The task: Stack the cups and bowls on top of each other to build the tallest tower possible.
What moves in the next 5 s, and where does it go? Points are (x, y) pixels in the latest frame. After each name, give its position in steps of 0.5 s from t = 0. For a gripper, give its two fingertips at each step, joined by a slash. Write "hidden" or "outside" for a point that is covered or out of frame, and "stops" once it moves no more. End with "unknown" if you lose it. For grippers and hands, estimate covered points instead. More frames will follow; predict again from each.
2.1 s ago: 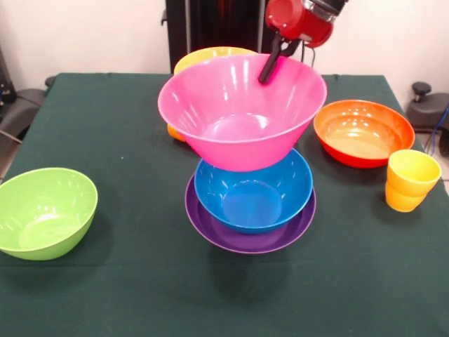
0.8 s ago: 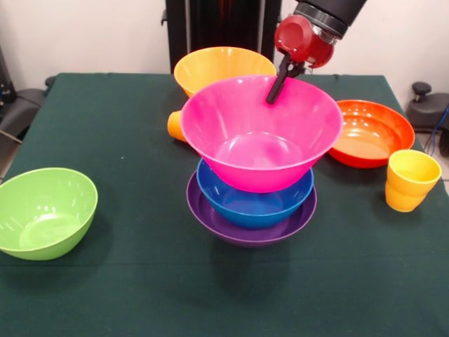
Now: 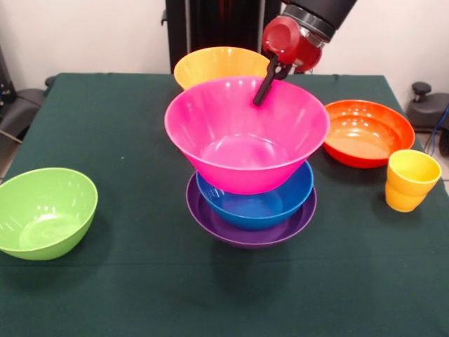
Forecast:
large pink bowl: (247, 135) (232, 139) (232, 142) (248, 148) (253, 151) (253, 151) (253, 152) (249, 150) (251, 162) stops
gripper: (262, 107)/(262, 107) (248, 112)/(248, 112) (248, 115)/(248, 115) (258, 121)/(258, 121) (264, 123)/(264, 123) (266, 123)/(266, 123) (267, 124)/(267, 124) (264, 122)/(264, 122) (268, 122)/(256, 119) (267, 122)/(254, 118) (263, 120)/(251, 116)

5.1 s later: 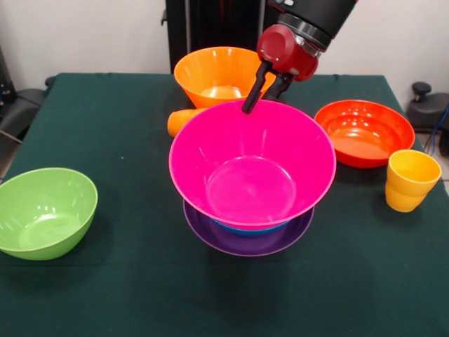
large pink bowl: (252, 165) (252, 165) (252, 165) (252, 163) (251, 166) (210, 270) hidden hidden hidden hidden hidden
blue bowl: (251, 190) (251, 190) (251, 189) (251, 189) (250, 194) hidden (174, 305) (159, 296) stops
shallow purple bowl: (248, 204) (248, 204) (248, 204) (249, 204) (248, 208) (230, 242) (222, 242) stops
pink cup: hidden hidden hidden hidden hidden (250, 212) (265, 203) stops
gripper: (262, 120)/(250, 115) (264, 119)/(251, 115) (269, 118)/(256, 113) (268, 114)/(256, 109) (255, 104)/(243, 98) (236, 98)/(223, 92) (229, 100)/(216, 94) (162, 132)/(140, 129) (89, 132)/(67, 133) (95, 134)/(75, 138) (111, 135)/(92, 140)

